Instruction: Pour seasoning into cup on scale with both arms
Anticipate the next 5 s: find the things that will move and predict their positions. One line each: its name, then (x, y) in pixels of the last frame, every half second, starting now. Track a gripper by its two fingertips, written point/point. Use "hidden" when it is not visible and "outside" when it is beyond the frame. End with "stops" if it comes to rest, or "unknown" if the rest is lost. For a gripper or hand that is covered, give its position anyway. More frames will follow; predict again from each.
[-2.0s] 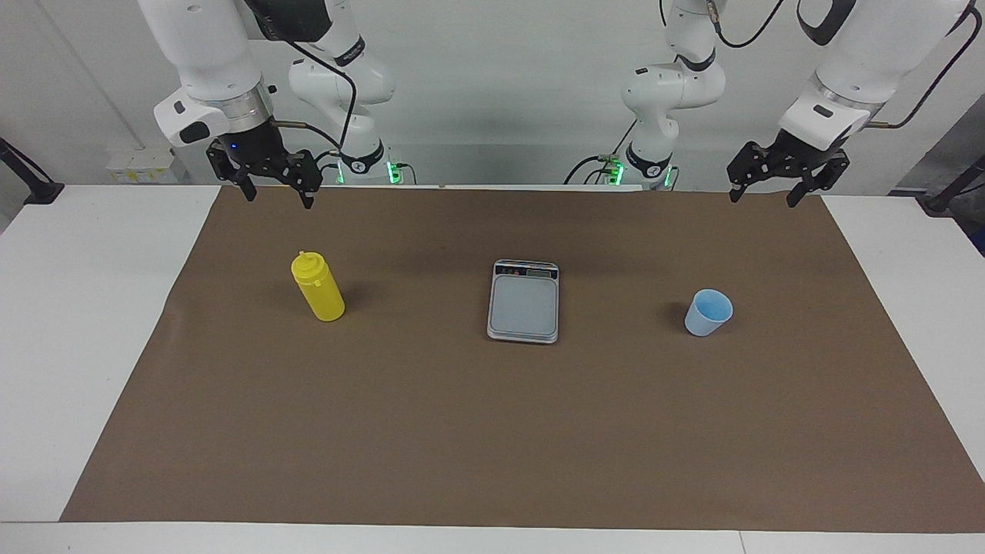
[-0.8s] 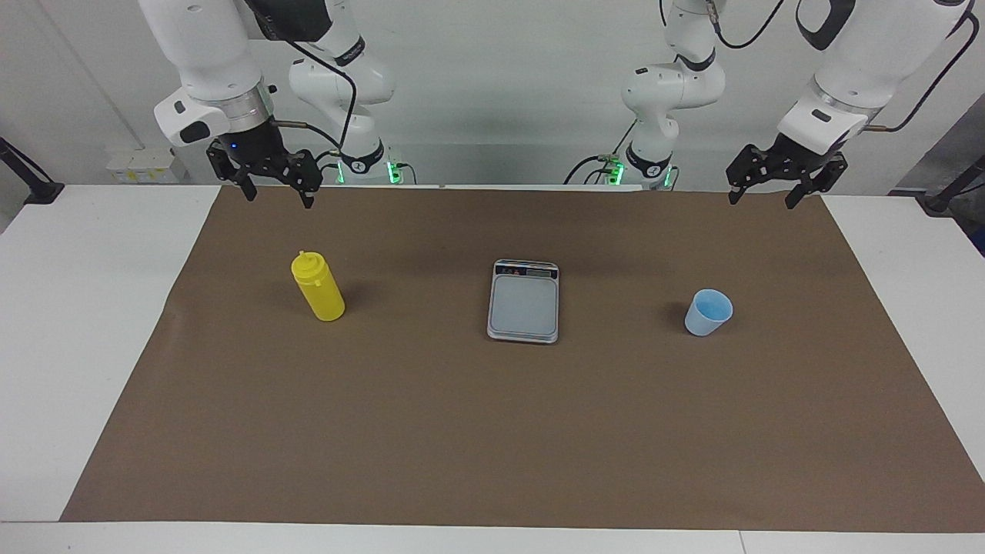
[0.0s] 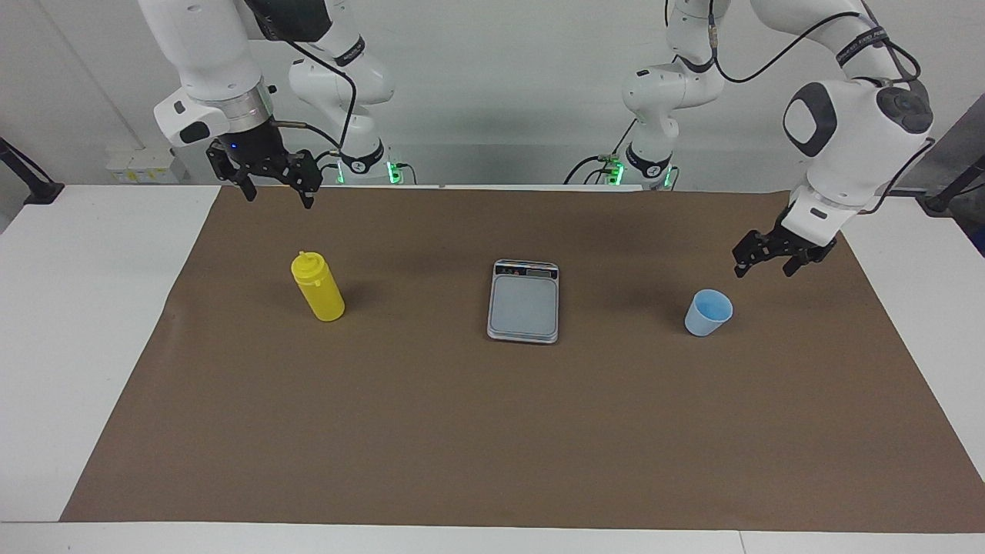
blue plastic cup: (708, 312) (708, 312) (708, 312) (708, 312) (716, 306) (658, 282) (576, 273) (538, 286) (531, 297) stops
robot's left gripper: (743, 274)/(788, 272) (725, 301)/(764, 293) (711, 309)/(745, 300) (716, 312)/(726, 309) (735, 306)/(736, 306) (681, 283)/(683, 283) (586, 272)/(588, 272) (549, 292)/(551, 292) (546, 300)/(547, 300) (549, 302)/(580, 300) (649, 271)/(699, 269)
robot's right gripper: (254, 197)/(307, 204) (254, 197)/(307, 204) (254, 197)/(307, 204) (254, 197)/(307, 204) (254, 197)/(307, 204) (254, 197)/(307, 204) (254, 197)/(307, 204) (254, 197)/(307, 204) (251, 197)/(304, 204) (258, 218)/(294, 230) (269, 236)/(287, 265)

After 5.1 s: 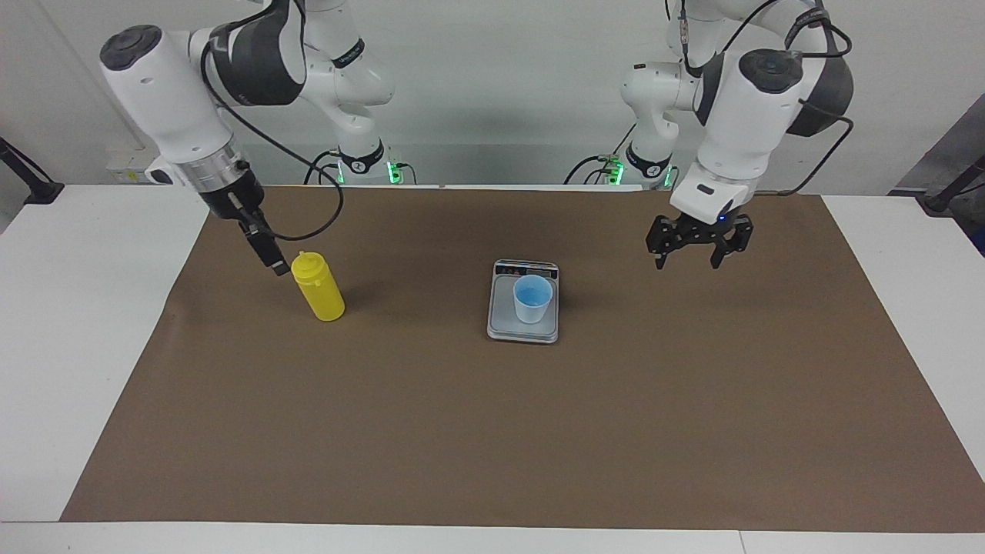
yellow squeeze bottle: (319, 288) (319, 288) (319, 288) (328, 286) (356, 294) (392, 292) (419, 293) (430, 302) (441, 313) (474, 315) (485, 321)
robot's left gripper: (663, 266)/(715, 265) (717, 224)/(772, 226) (728, 206)/(783, 208) stops
robot's right gripper: (268, 241)/(283, 271) (262, 275)/(266, 310) (303, 278)/(304, 314) (331, 273)/(331, 307) (361, 288)/(362, 311) (398, 286)/(399, 306) (425, 285)/(427, 305) (423, 298)/(427, 317) (433, 309)/(444, 327) (475, 313)/(495, 328) (474, 321)/(496, 336)

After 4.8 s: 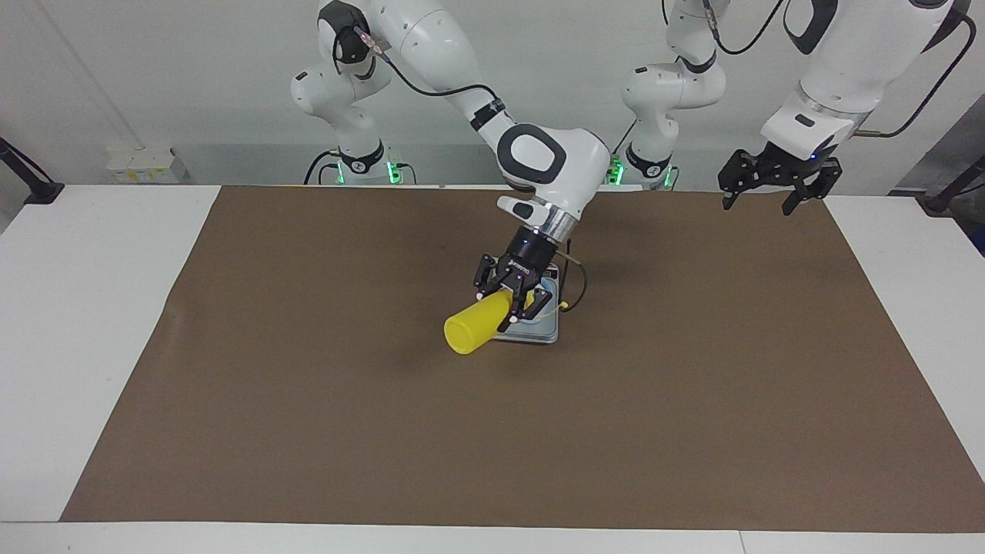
yellow squeeze bottle: (486, 319) (483, 323) (483, 323) (467, 310) (448, 295) (412, 282) (381, 277) (348, 284) (323, 292) (321, 292) (315, 292)
robot's right gripper: (478, 317)/(499, 331) (473, 321)/(495, 336) (473, 321)/(495, 336) (475, 312)/(494, 327) (445, 294)/(456, 311) (412, 276)/(416, 296) (387, 273)/(386, 295) (355, 278)/(350, 300) (335, 287)/(329, 308) (333, 278)/(328, 309) (292, 272)/(290, 305)

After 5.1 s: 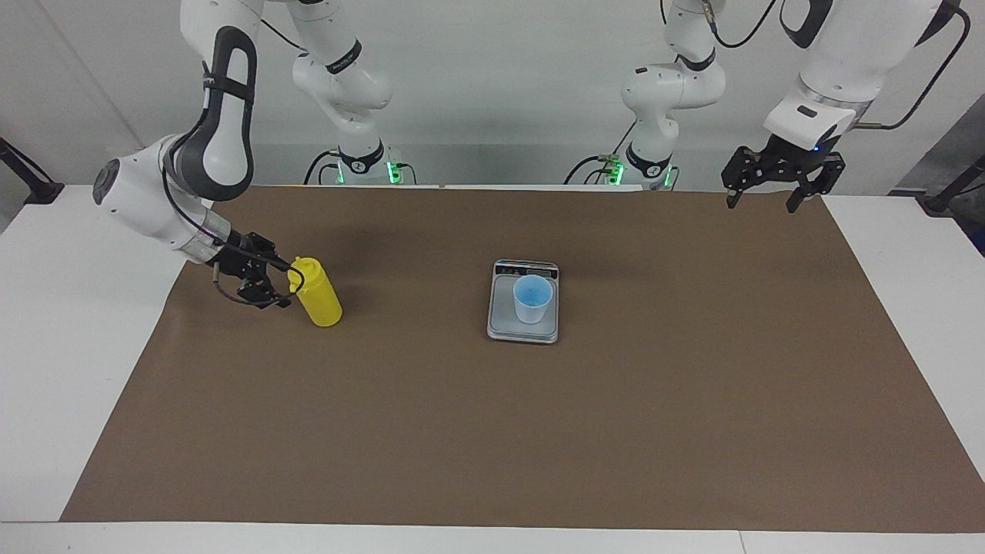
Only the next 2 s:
robot's right gripper: (284, 270)/(285, 302) (255, 257)/(281, 278) (283, 242)/(328, 254) (275, 228)/(324, 239) (249, 206)/(302, 217)

